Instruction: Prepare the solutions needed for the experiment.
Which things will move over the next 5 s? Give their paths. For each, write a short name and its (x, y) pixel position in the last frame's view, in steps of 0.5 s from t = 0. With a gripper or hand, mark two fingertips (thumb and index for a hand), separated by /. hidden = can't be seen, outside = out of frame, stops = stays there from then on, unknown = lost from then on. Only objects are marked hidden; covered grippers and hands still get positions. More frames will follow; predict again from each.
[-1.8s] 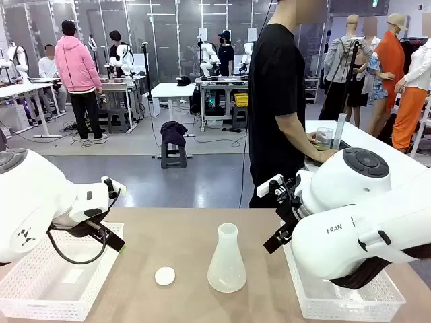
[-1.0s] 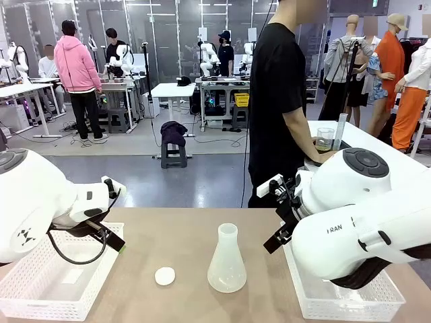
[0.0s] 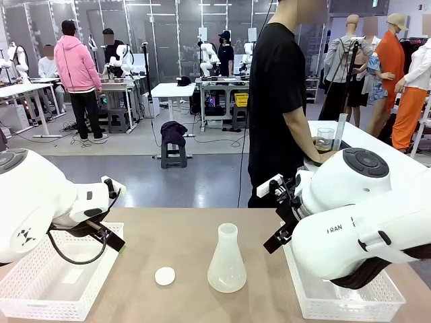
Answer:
plastic graduated cylinder: (339, 135) (339, 135) (339, 135) (339, 135) (337, 135) (336, 136) (324, 136) (296, 134) (268, 132) (211, 137) (185, 143)
clear plastic beaker: (324, 139) (324, 139) (324, 139) (324, 139) (322, 139) (320, 139) (316, 139) (309, 137) (302, 135) (254, 141) (231, 150)
hand on the left: (335, 152)/(343, 156) (334, 152)/(342, 156) (334, 151)/(340, 157) (333, 151)/(338, 157) (333, 147)/(339, 152) (334, 143)/(339, 146) (324, 140)/(329, 144) (298, 138)/(301, 146) (271, 136)/(274, 147) (215, 140)/(213, 149) (190, 146)/(187, 157)
hand on the right: (317, 137)/(323, 141) (317, 137)/(323, 141) (317, 137)/(323, 141) (317, 137)/(323, 141) (314, 134)/(320, 139) (312, 132)/(317, 136) (308, 129)/(313, 133) (302, 125)/(308, 129) (296, 121)/(304, 124) (254, 125)/(261, 129) (237, 132)/(245, 140)
robot's left gripper: (122, 250)/(100, 235) (142, 241)/(122, 233) (126, 222)/(120, 229) (120, 216)/(124, 232) (116, 200)/(125, 218) (120, 197)/(129, 217) stops
robot's right gripper: (291, 233)/(268, 249) (269, 229)/(245, 238) (275, 217)/(257, 210) (274, 209)/(272, 181) (283, 211)/(283, 180) (284, 211)/(284, 181) (285, 212)/(284, 183) (315, 210)/(300, 202) (336, 214)/(327, 224) (339, 210)/(333, 225) (340, 212)/(336, 227)

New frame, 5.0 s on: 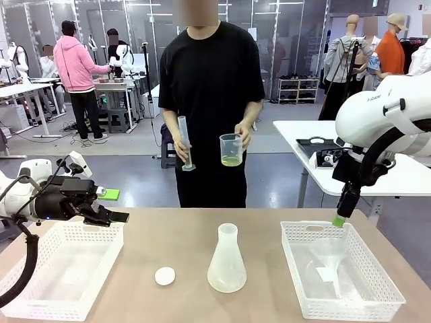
translucent plastic funnel: (330, 258) (330, 258) (330, 258) (330, 258) (330, 258) (329, 257) (329, 254) (329, 242) (333, 214) (341, 199) (345, 196)
plastic graduated cylinder: (185, 143) (188, 166) (179, 175) (170, 182) (162, 184) (159, 185) (163, 185) (173, 183) (179, 182) (177, 182) (175, 182)
clear plastic beaker: (231, 150) (240, 174) (243, 183) (239, 189) (232, 189) (230, 187) (229, 187) (232, 187) (237, 188) (237, 189) (234, 188)
hand on the left: (190, 146)/(187, 157) (194, 168)/(189, 178) (186, 175)/(180, 185) (177, 180)/(171, 190) (169, 180)/(163, 191) (167, 180)/(161, 191) (170, 181)/(165, 192) (180, 180)/(175, 190) (186, 179)/(180, 187) (185, 179)/(179, 186) (183, 179)/(177, 185)
hand on the right: (237, 132)/(245, 140) (248, 154)/(256, 161) (250, 162)/(258, 168) (247, 166)/(255, 173) (237, 165)/(246, 172) (233, 164)/(242, 170) (233, 164)/(242, 170) (237, 165)/(246, 171) (242, 165)/(251, 172) stops
robot's right gripper: (340, 212)/(336, 227) (330, 218)/(338, 233) (330, 227)/(339, 240) (328, 238)/(339, 249) (329, 248)/(339, 256) (331, 252)/(335, 255) (333, 252)/(333, 253) (331, 242)/(332, 243) (335, 217)/(336, 218) (347, 196)/(347, 197) (350, 202)/(350, 204)

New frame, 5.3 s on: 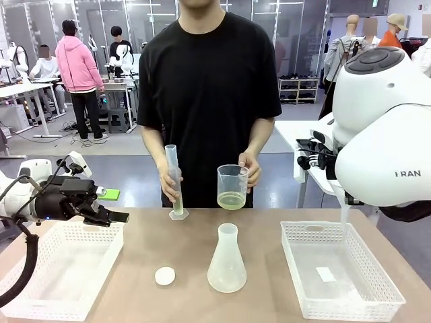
translucent plastic funnel: (346, 196) (326, 186) (282, 168) (223, 162) (217, 172) (217, 173) (221, 183) (224, 188) (228, 197) (228, 204) (227, 211)
robot's right gripper: (349, 201)/(349, 202) (330, 191)/(331, 192) (279, 166)/(280, 168) (233, 168)/(234, 170) (226, 179)/(228, 180) (226, 180)/(227, 182) (231, 193)/(232, 195) (234, 197)/(236, 199) (237, 206)/(238, 208) (235, 212)/(236, 214) (235, 222)/(236, 223)

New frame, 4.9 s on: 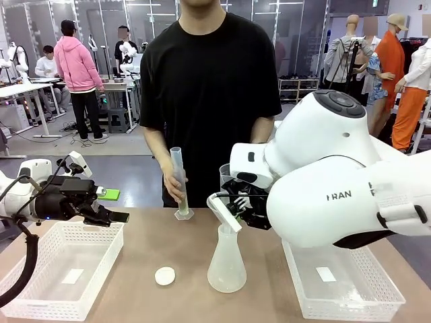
translucent plastic funnel: (228, 210) (227, 216) stops
clear plastic beaker: (234, 185) (234, 185) (234, 185) (234, 185) (235, 185) (235, 185) (235, 184) (239, 183) (246, 181) (253, 179) (257, 179)
hand on the left: (187, 179)/(181, 186) (186, 179)/(180, 187) (186, 180)/(180, 187) (186, 180)/(180, 188) (187, 180)/(181, 188) (187, 180)/(182, 188) (188, 179)/(182, 187) (187, 180)/(181, 188) (184, 181)/(178, 191) (184, 181)/(179, 196) (185, 181)/(179, 198)
hand on the right: (244, 164)/(253, 172) (244, 164)/(253, 172) (244, 164)/(253, 172) (245, 164)/(253, 172) (245, 164)/(253, 172) (245, 164)/(253, 172) (246, 163)/(254, 171) (248, 161)/(256, 169) (252, 157)/(260, 165) (255, 154)/(263, 160) (254, 154)/(262, 158)
robot's right gripper: (235, 220)/(236, 221) (233, 225)/(235, 227) (231, 221)/(239, 232) (230, 221)/(239, 232) (230, 221)/(238, 232) (231, 221)/(239, 232) (227, 214)/(236, 226) (241, 206)/(251, 220) (293, 203)/(298, 218) (296, 200)/(301, 215) (302, 203)/(302, 214)

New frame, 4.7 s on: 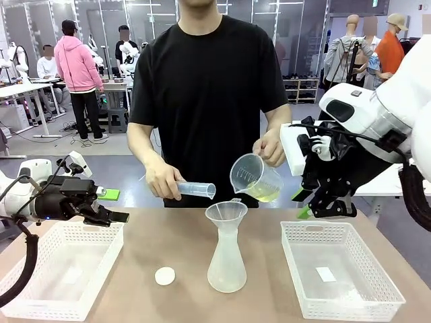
plastic graduated cylinder: (180, 188) (179, 187) (177, 185) (178, 184) (178, 182) (179, 180) (181, 177) (181, 176) (179, 180) (177, 182) (175, 183)
hand on the left: (185, 182)/(179, 199) (185, 181)/(179, 198) (186, 180)/(178, 197) (187, 179)/(178, 196) (187, 178)/(178, 194) (189, 176)/(179, 192) (192, 174)/(181, 189) (192, 174)/(181, 189) (186, 178)/(182, 192) (182, 179)/(180, 191) (180, 180)/(176, 188)
hand on the right: (257, 152)/(265, 157) (252, 155)/(261, 159) (247, 159)/(257, 161) (244, 159)/(254, 161) (242, 159)/(252, 161) (238, 159)/(248, 161) (232, 161)/(240, 161) (234, 162)/(241, 163) (259, 153)/(267, 159) (258, 153)/(266, 159) (250, 155)/(258, 159)
robot's right gripper: (296, 201)/(301, 215) (304, 201)/(302, 208) (307, 198)/(306, 195) (322, 231)/(320, 227) (321, 232)/(320, 227) (311, 213)/(311, 201) (315, 216)/(318, 188) stops

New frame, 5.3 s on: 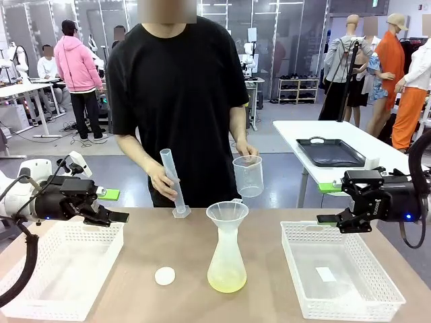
plastic graduated cylinder: (174, 184) (186, 186) (245, 172) (298, 209) (305, 219) stops
clear plastic beaker: (249, 176) (256, 182) (317, 194) (341, 231) (340, 241) stops
hand on the left: (178, 180)/(174, 186) (189, 182)/(187, 189) (245, 167)/(249, 180) (300, 202)/(301, 217) (295, 210)/(293, 222) (224, 191)/(219, 201) (152, 205)/(148, 215) (153, 207)/(149, 217) (153, 206)/(150, 216) (160, 206)/(156, 216) (164, 207)/(160, 217)
hand on the right: (245, 157)/(254, 159) (255, 161)/(263, 165) (304, 173)/(315, 172) (335, 204)/(348, 209) (335, 210)/(348, 214) (312, 194)/(323, 198) (248, 196)/(250, 203) (249, 196)/(251, 204) (248, 197)/(249, 205) (255, 201)/(258, 209) (259, 203)/(263, 211)
robot's right gripper: (316, 219)/(319, 189) (310, 210)/(308, 185) (299, 201)/(288, 195) (295, 199)/(283, 201) (296, 199)/(284, 200) (279, 189)/(264, 192) (258, 189)/(241, 192) (255, 197)/(236, 199) (254, 198)/(236, 200) (250, 206)/(231, 208) (250, 212)/(232, 213)

